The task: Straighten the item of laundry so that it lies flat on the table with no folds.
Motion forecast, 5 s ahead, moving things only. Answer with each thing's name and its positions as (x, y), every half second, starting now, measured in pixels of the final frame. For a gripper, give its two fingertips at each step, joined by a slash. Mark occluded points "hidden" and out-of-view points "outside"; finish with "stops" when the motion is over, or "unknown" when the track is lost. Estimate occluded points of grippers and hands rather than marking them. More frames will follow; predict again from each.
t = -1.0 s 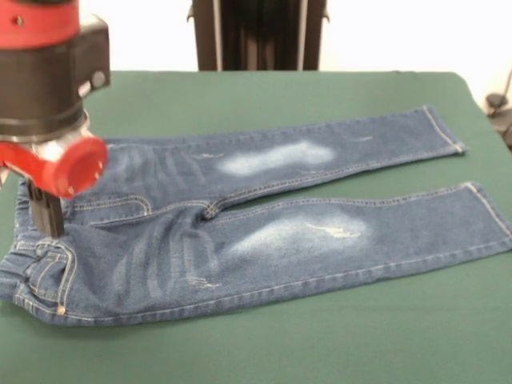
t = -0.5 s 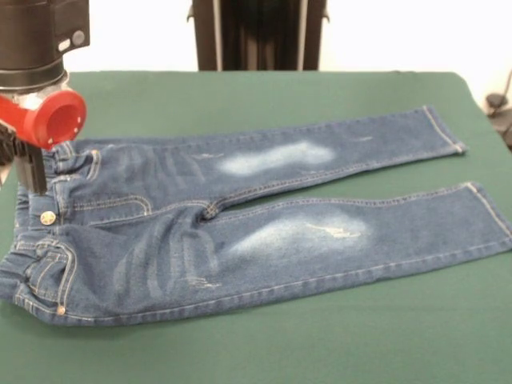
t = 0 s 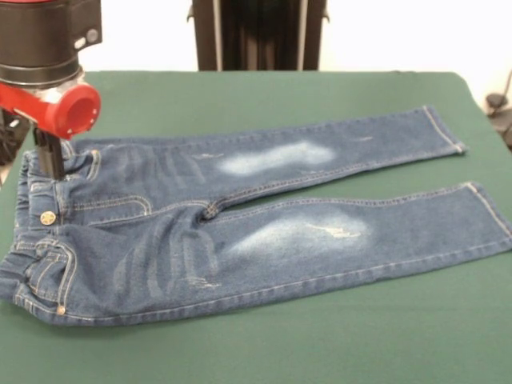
gripper: (50, 177)/(50, 177) (73, 174)/(73, 174) (76, 173)/(76, 173) (81, 176)/(81, 176) (100, 176)/(100, 176) (104, 170)/(104, 170) (94, 160)/(94, 160) (86, 160)/(86, 160) (105, 179)/(105, 179) (104, 182)/(104, 182) (95, 179)/(95, 179)

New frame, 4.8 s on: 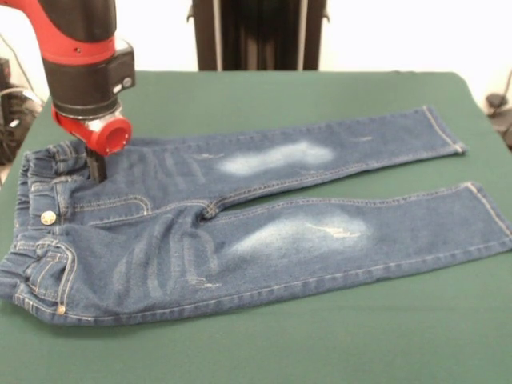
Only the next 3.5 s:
blue jeans: (238, 218) (238, 218) (238, 218) (238, 218) (237, 216) (235, 214) (231, 210) (230, 207)
gripper: (98, 180)/(98, 180) (80, 174)/(80, 174) (77, 174)/(77, 174) (80, 178)/(80, 178) (79, 177)/(79, 177) (69, 173)/(69, 173) (53, 165)/(53, 165) (52, 158)/(52, 158)

